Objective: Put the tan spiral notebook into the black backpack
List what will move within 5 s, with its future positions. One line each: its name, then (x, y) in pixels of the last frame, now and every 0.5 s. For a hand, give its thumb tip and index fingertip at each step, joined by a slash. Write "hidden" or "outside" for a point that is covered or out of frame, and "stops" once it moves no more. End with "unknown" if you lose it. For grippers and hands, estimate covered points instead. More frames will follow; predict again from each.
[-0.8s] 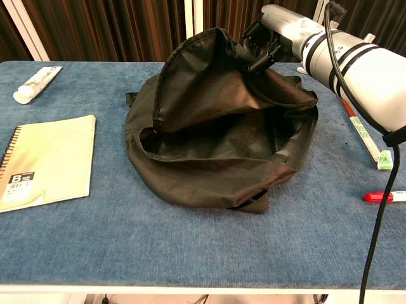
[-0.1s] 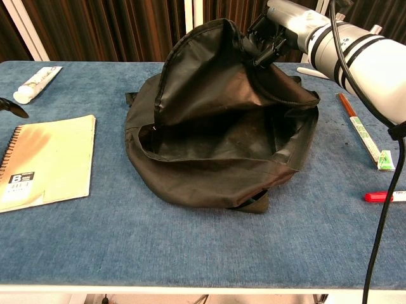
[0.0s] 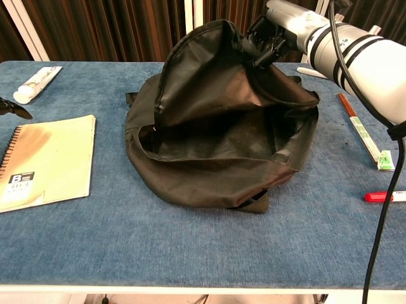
tan spiral notebook: (48, 161) (51, 160) (87, 158) (99, 146) (100, 141) (97, 137) (67, 107) (71, 71) (159, 72) (192, 97) (223, 113)
black backpack: (219, 125) (219, 126) (220, 125) (221, 125) (221, 125) (221, 125) (218, 117) (215, 110) (209, 107) (206, 106) (205, 106)
left robot hand: (0, 167)/(32, 118) (3, 170)/(44, 126) (43, 167)/(74, 120) (63, 147)/(87, 112) (68, 141)/(90, 110) (64, 136)/(78, 112) (30, 92)/(36, 79) (35, 49)/(38, 45) (141, 51)/(138, 49) (189, 84)/(189, 76) (230, 106)/(235, 95)
right robot hand: (248, 65)/(242, 47) (247, 70)/(242, 54) (252, 68)/(247, 51) (253, 69)/(247, 52) (255, 71)/(249, 53) (253, 67)/(248, 50) (232, 35)/(226, 21) (208, 4)/(202, 0) (199, 0)/(193, 0) (196, 0)/(190, 0) (195, 0)/(189, 0)

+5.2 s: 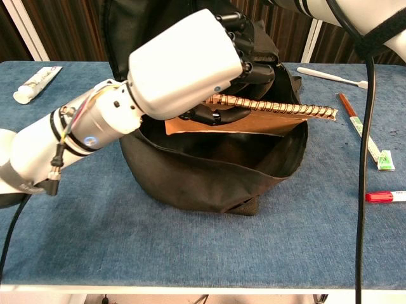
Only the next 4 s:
tan spiral notebook: (240, 116) (225, 117) (214, 118) (193, 117) (174, 101) (173, 105) (171, 108) (170, 110) hidden
black backpack: (206, 106) (202, 103) (194, 98) (192, 98) (180, 91) (179, 91) (180, 101) (179, 122) (179, 122)
left robot hand: (250, 110)/(255, 99) (223, 113)/(226, 103) (207, 124)/(210, 113) (178, 115)/(180, 105) (155, 89)/(150, 76) (148, 115)/(154, 67) (84, 104)/(83, 52) (8, 99)/(0, 57) outside
right robot hand: (195, 0)/(189, 0) (193, 0)/(187, 0) (189, 0)/(183, 0) (200, 0)/(193, 0) (206, 3)/(195, 0) (219, 10)/(204, 0) (218, 33)/(203, 21) (237, 94)/(216, 70) (334, 78)/(315, 35)

